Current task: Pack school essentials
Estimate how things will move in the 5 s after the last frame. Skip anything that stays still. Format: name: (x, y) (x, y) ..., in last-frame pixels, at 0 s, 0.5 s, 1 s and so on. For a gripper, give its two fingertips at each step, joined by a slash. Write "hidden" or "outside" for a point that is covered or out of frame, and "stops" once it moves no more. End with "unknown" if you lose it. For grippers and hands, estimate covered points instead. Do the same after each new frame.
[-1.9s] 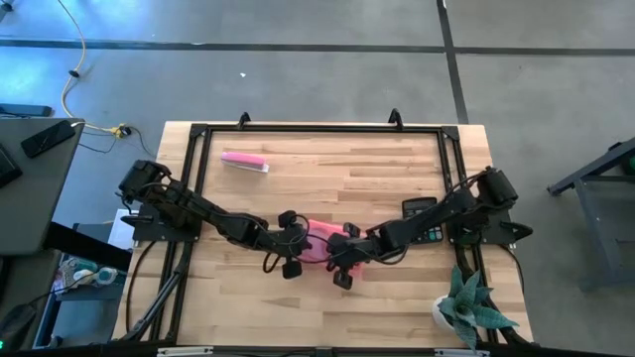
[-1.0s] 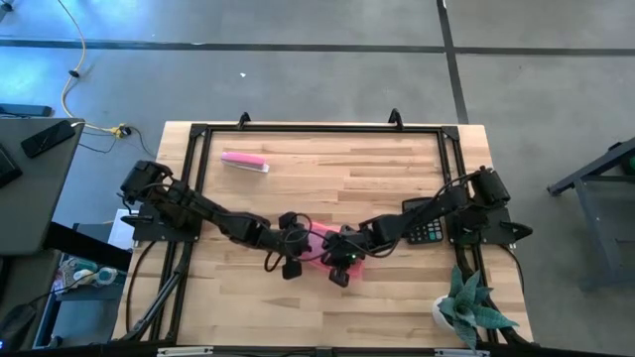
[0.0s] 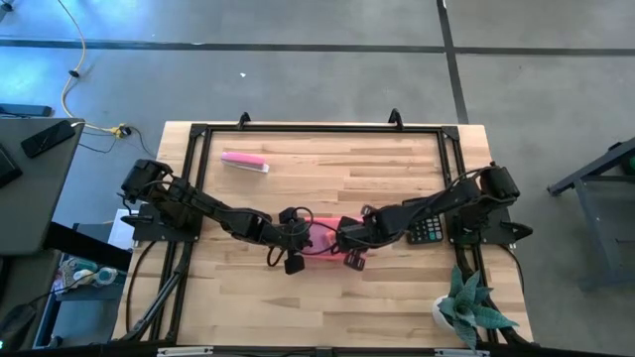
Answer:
robot's left gripper: (309, 244)/(309, 244) (309, 243)/(309, 243) (309, 240)/(309, 240) (308, 240)/(308, 240) (303, 244)/(303, 244) (293, 238)/(293, 238) (299, 240)/(299, 240) (299, 242)/(299, 242) (298, 245)/(298, 245) (299, 238)/(299, 238) (300, 238)/(300, 238)

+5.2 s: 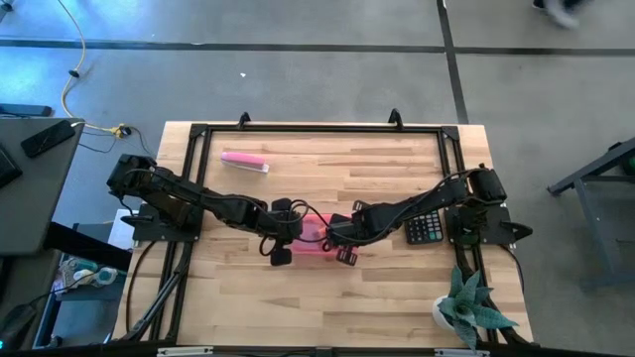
robot's left gripper: (299, 238)/(299, 238) (302, 238)/(302, 238) (301, 236)/(301, 236) (289, 215)/(289, 215) (270, 209)/(270, 209) (265, 213)/(265, 213) (262, 215)/(262, 215) (260, 211)/(260, 211) stops
robot's right gripper: (345, 233)/(345, 233) (343, 234)/(343, 234) (344, 230)/(344, 230) (351, 217)/(351, 217) (369, 211)/(369, 211) (366, 203)/(366, 203) (381, 176)/(381, 176) (396, 180)/(396, 180) (401, 187)/(401, 187) (404, 190)/(404, 190) (400, 196)/(400, 196)

